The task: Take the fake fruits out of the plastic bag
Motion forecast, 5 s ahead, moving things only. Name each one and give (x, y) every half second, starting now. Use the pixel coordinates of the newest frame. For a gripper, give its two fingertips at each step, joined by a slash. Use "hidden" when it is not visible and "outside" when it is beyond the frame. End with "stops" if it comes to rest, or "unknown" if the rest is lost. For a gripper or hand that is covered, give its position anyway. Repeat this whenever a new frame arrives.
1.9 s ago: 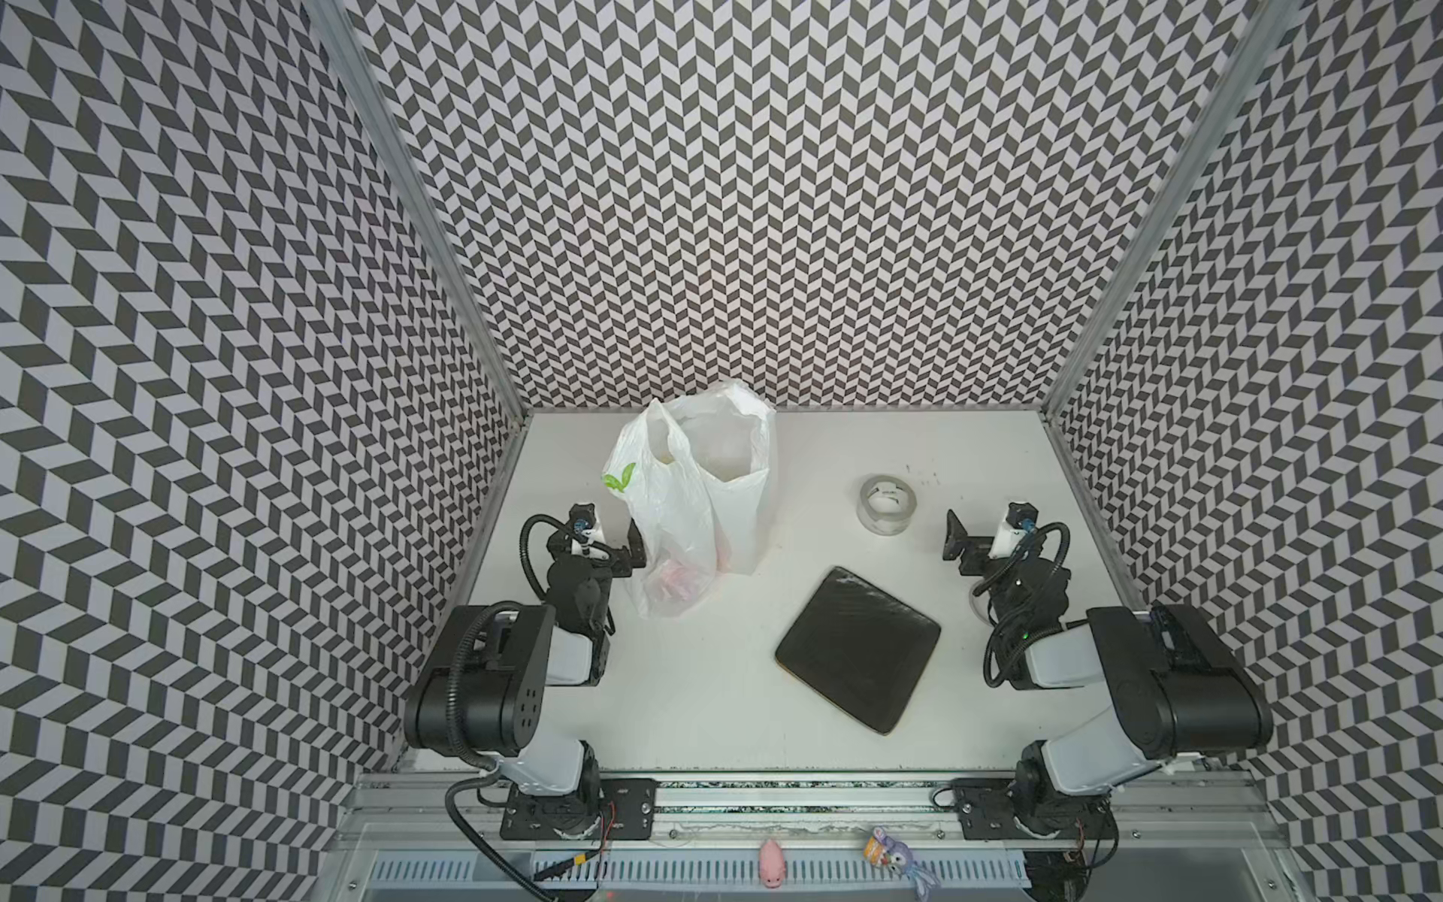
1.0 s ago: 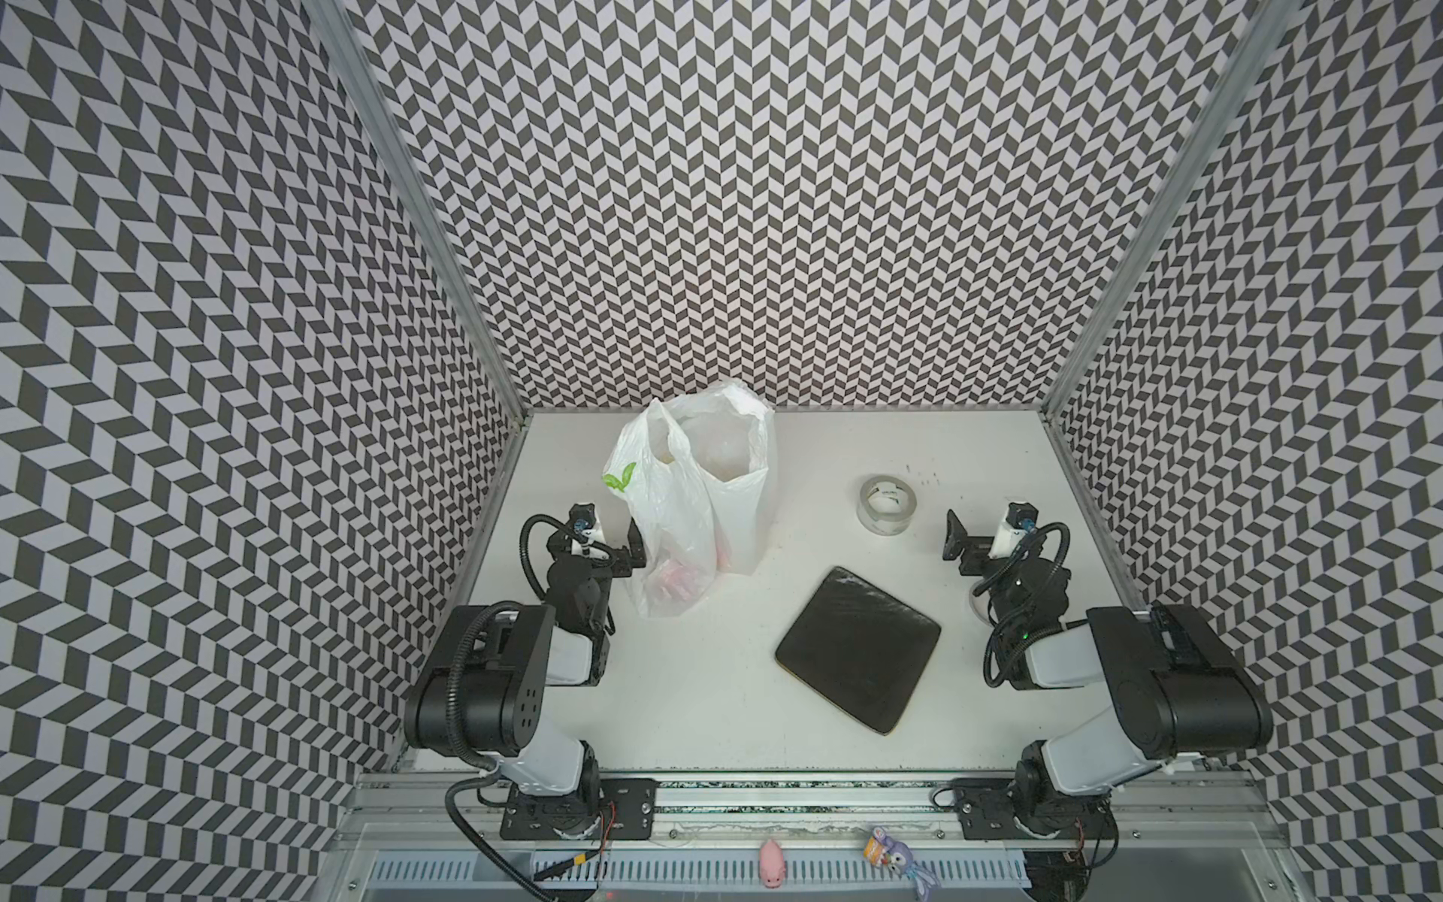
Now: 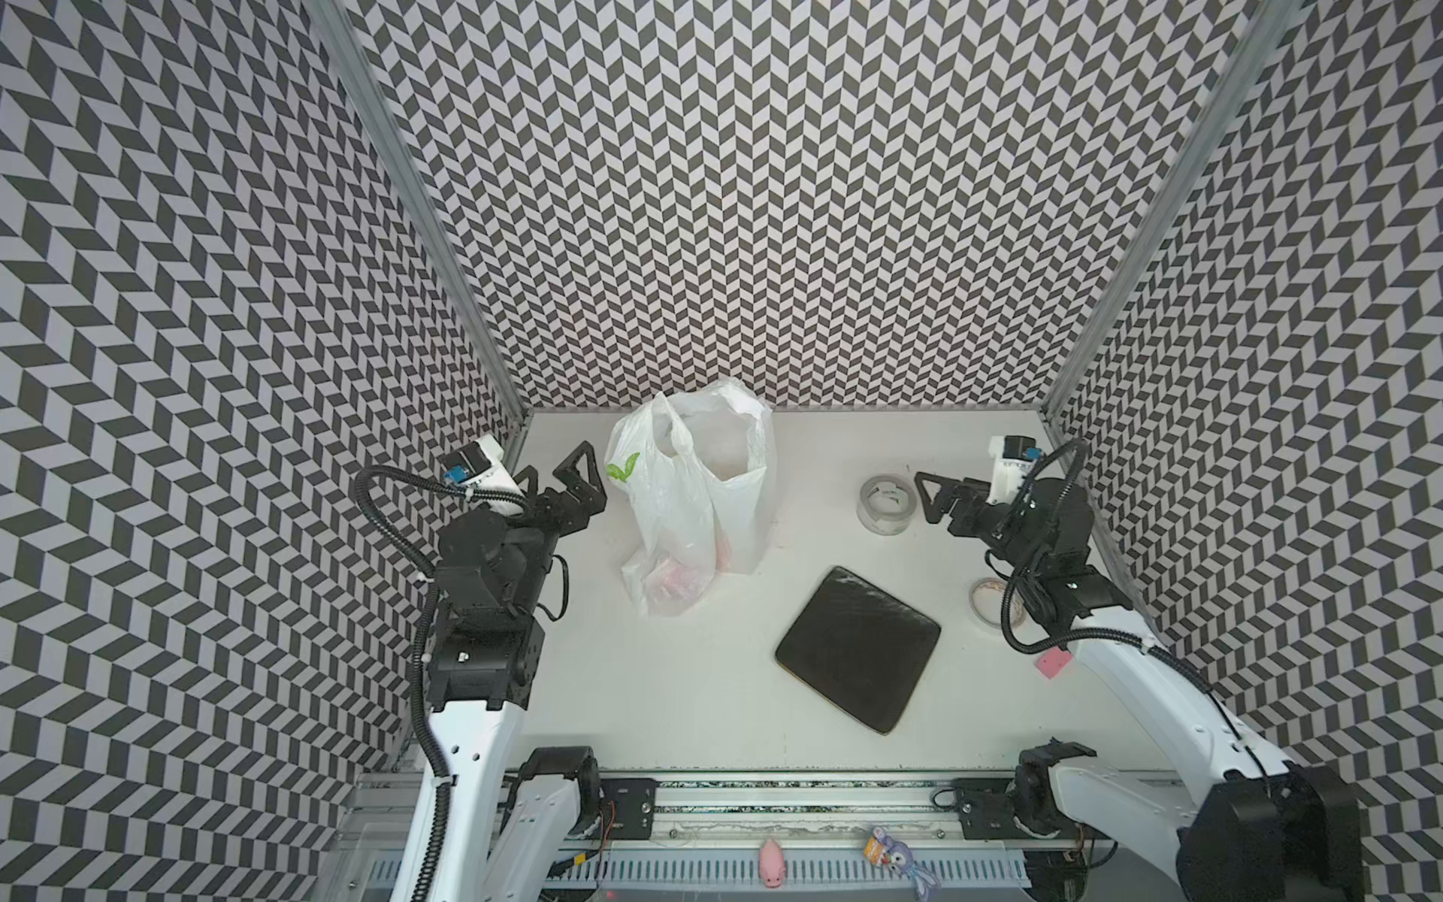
white plastic bag: (695, 492) (695, 492) (697, 492) (708, 500) (740, 507) (748, 515) (744, 517) (741, 525) (739, 539) (738, 554) (738, 557)
left gripper: (537, 462)/(588, 442) (598, 446)/(636, 442) (604, 426)/(645, 428) (644, 454)/(652, 459) (691, 506)/(693, 514) (706, 526)/(706, 532) (709, 527)/(709, 534) (701, 539)/(707, 547) (677, 568)/(699, 579) (654, 596)/(691, 611) (670, 603)/(695, 615)
right gripper: (915, 474)/(965, 480) (769, 449)/(814, 413) (737, 415)/(767, 406) (767, 439)/(773, 434) (830, 431)/(843, 422) (846, 451)/(891, 431) (784, 495)/(815, 476) (738, 546)/(758, 530) (716, 610)/(732, 599) (694, 673)/(706, 667) (742, 665)/(763, 656)

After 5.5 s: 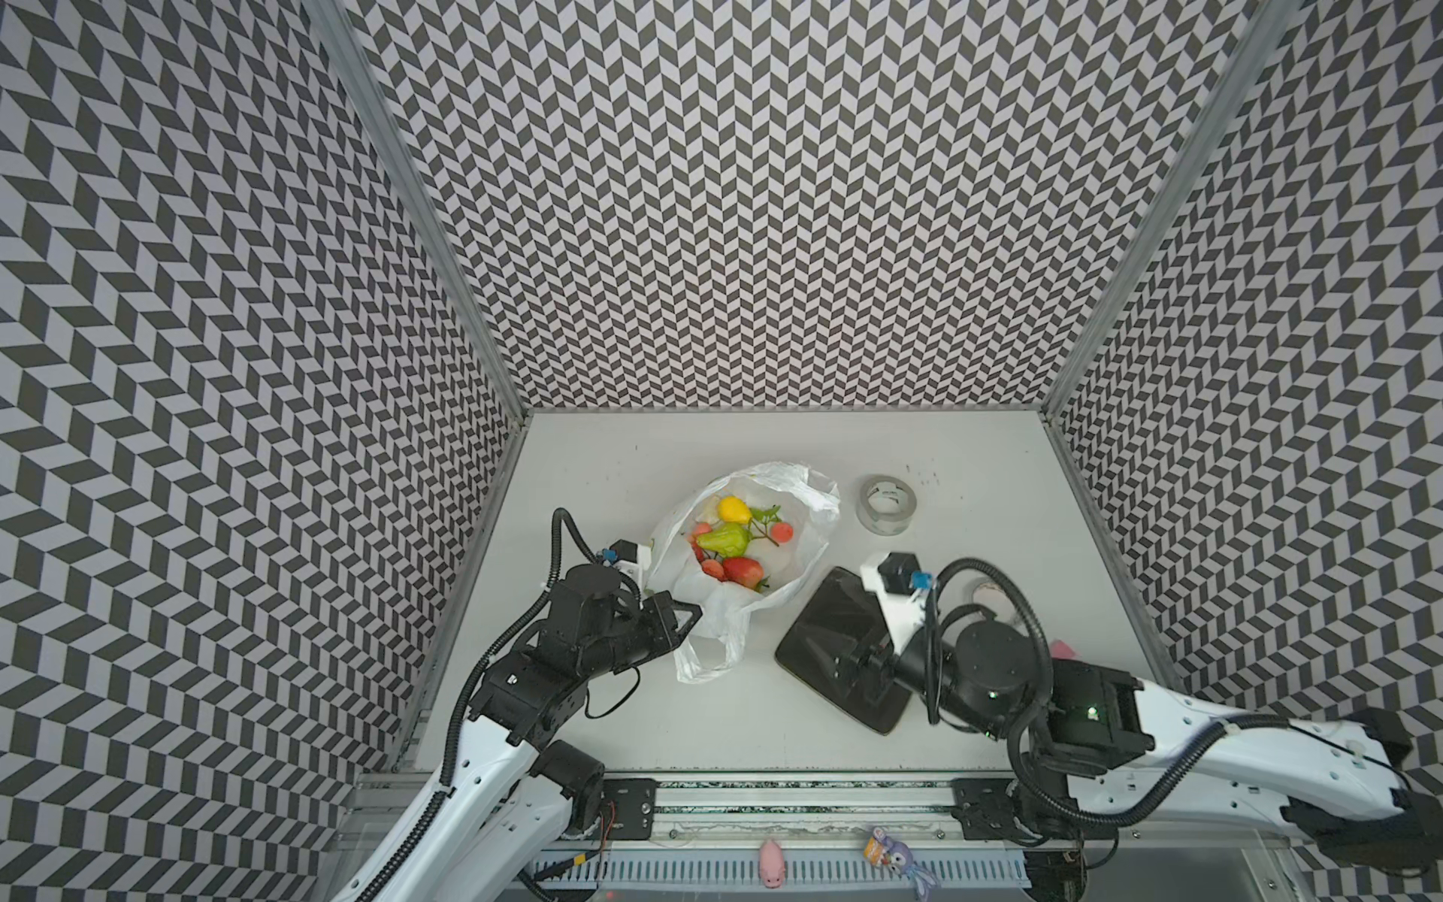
white plastic bag: (740, 557) (734, 546) (710, 482) (710, 441) (766, 502) (780, 517) (776, 516) (778, 516) (773, 528) stops
large red-orange strawberry: (744, 573) (744, 571) hidden hidden hidden hidden (755, 521) (753, 521) (749, 523) hidden hidden
yellow lemon: (733, 510) (733, 510) hidden (703, 435) hidden hidden hidden hidden hidden hidden hidden
small round coral-red fruit: (780, 532) (780, 532) hidden hidden (782, 489) (786, 491) (787, 492) (787, 492) (787, 496) hidden hidden
left gripper: (697, 604)/(701, 611) (693, 580)/(697, 587) (669, 475)/(672, 484) (668, 436)/(670, 445) (743, 555)/(745, 564) (758, 586)/(761, 594) (755, 580)/(758, 589) (747, 569)/(749, 576) (740, 591)/(742, 598) (748, 606)/(751, 613) (746, 606)/(749, 612)
right gripper: (807, 640)/(841, 625) (797, 497)/(824, 495) (778, 402)/(785, 398) (780, 392)/(787, 388) (851, 491)/(857, 487) (893, 527)/(918, 519) (787, 561)/(809, 548) (766, 564)/(788, 554) (785, 598)/(807, 582) (749, 563)/(776, 551) (754, 552)/(783, 532)

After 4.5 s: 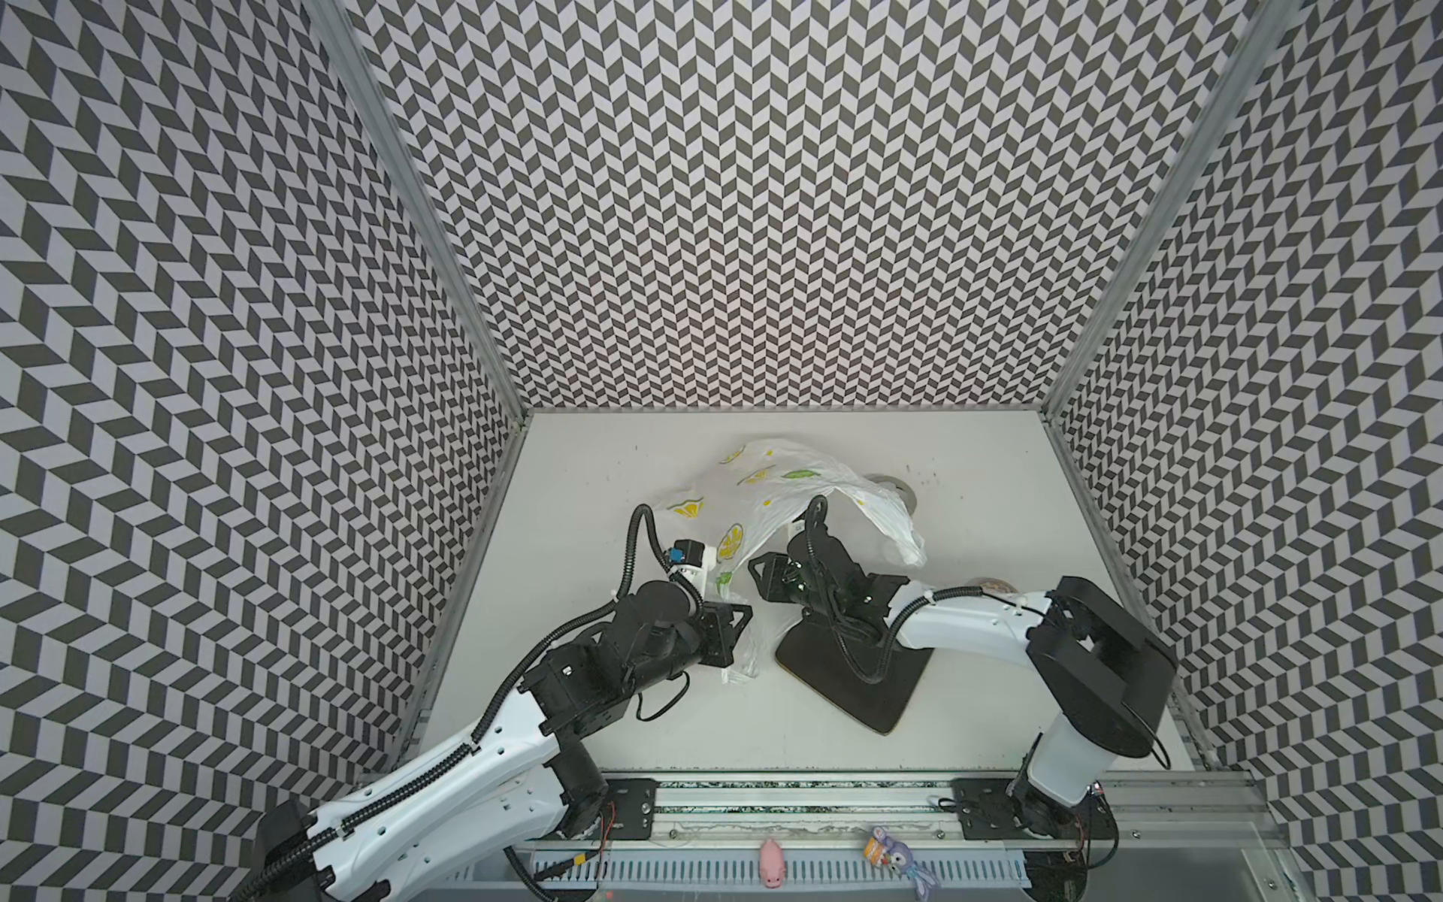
large red-orange strawberry: hidden hidden hidden hidden hidden hidden hidden (807, 616) (831, 637) (876, 678) (876, 676)
right gripper: (749, 564)/(776, 552) (753, 553)/(783, 533) (755, 541)/(784, 521) (754, 541)/(782, 523) (754, 541)/(779, 524) (759, 549)/(784, 534) (777, 571)/(800, 559) (794, 594)/(817, 584) (828, 625)/(849, 615) (876, 665)/(894, 652) (886, 649)/(913, 632)

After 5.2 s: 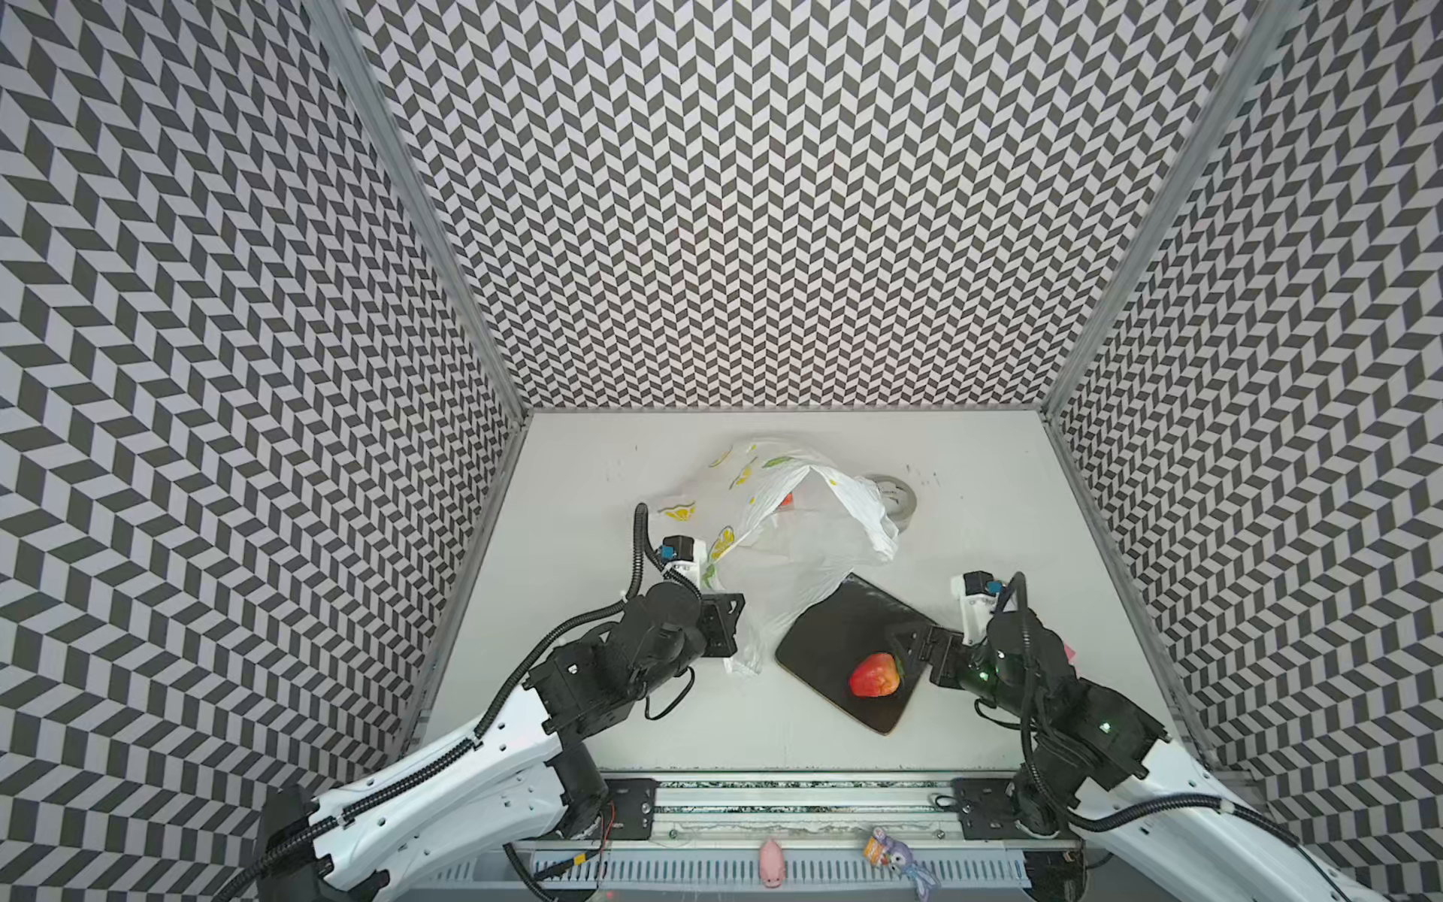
white plastic bag: (771, 537) (770, 537) (764, 537) (752, 539) stops
smaller red strawberry: hidden hidden hidden hidden hidden hidden hidden (719, 564) (741, 582) (786, 600) (857, 630)
left gripper: (742, 595)/(744, 602) (738, 596)/(740, 603) (729, 604)/(731, 610) (716, 617)/(719, 624) (715, 620)/(717, 627) (717, 617)/(719, 624) (719, 614)/(721, 621) (721, 608)/(723, 614) (724, 602)/(726, 609) stops
right gripper: (888, 640)/(920, 622) (828, 594)/(858, 584) (747, 583)/(772, 566) (725, 567)/(746, 544) (724, 555)/(744, 532) (719, 555)/(736, 534) (714, 555)/(728, 536) (710, 555)/(727, 540) (727, 568)/(749, 557) (770, 584)/(794, 572) (842, 616)/(861, 599)

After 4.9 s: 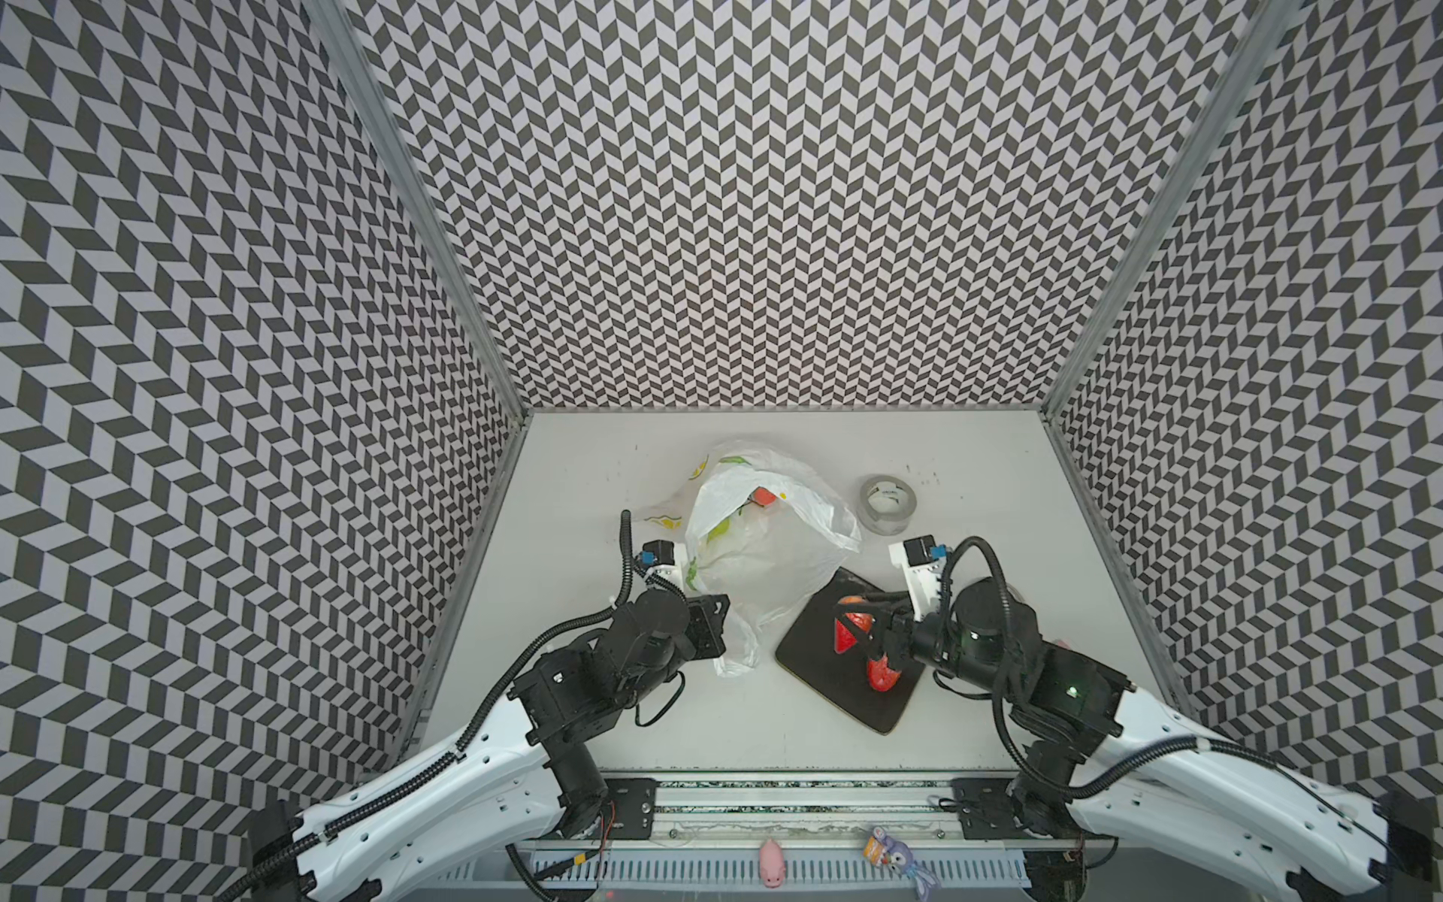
smaller red strawberry: (852, 629) (891, 634) (859, 602) (843, 591) (843, 591) (843, 591) hidden hidden (843, 591) hidden hidden
right gripper: (837, 616)/(855, 598) (879, 620)/(902, 607) (850, 591)/(870, 575) (834, 584)/(855, 566) (842, 571)/(868, 553) (837, 558)/(865, 548) (777, 574)/(806, 559) (725, 574)/(751, 560) (711, 562)/(735, 543) (712, 563)/(736, 543) (708, 573)/(734, 556)

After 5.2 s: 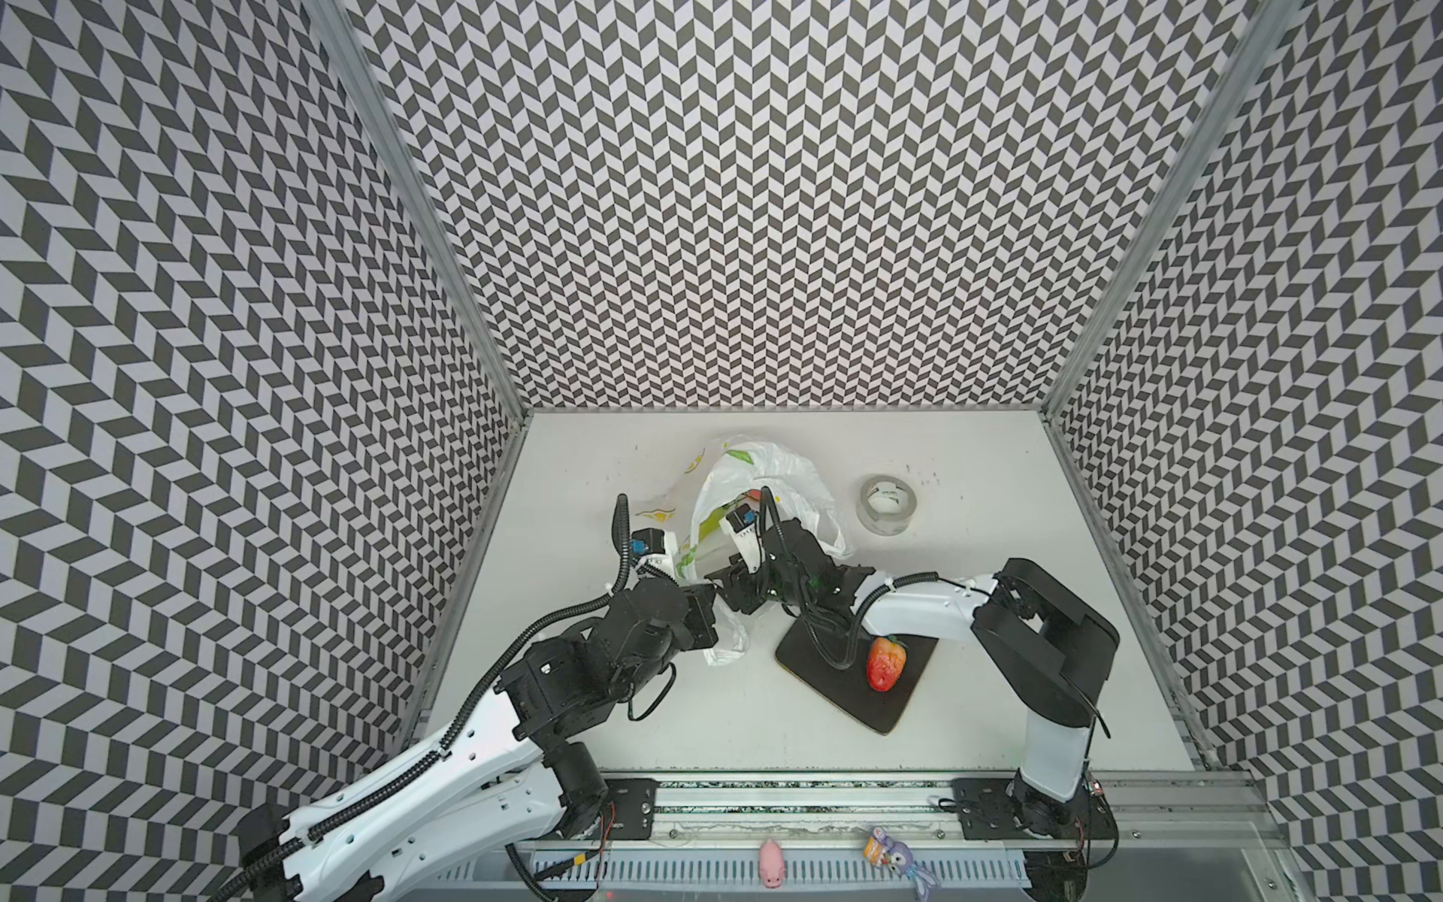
green pear: (715, 523) hidden hidden hidden hidden hidden hidden (724, 566) (746, 581) (769, 595) (834, 647)
left gripper: (713, 584)/(715, 591) (706, 595)/(709, 602) (703, 608)/(705, 615) (709, 623)/(711, 630) (713, 627)/(715, 634) (714, 627)/(716, 634) (711, 623)/(713, 630) (706, 614)/(708, 621) (707, 608)/(709, 615) stops
right gripper: (706, 577)/(733, 561) (707, 568)/(730, 545) (711, 559)/(731, 532) (721, 555)/(739, 530) (719, 544)/(735, 522) (707, 537)/(726, 516) (701, 538)/(722, 525) (714, 548)/(739, 545) (731, 553)/(762, 551) (749, 557)/(785, 557) (809, 613)/(848, 604)

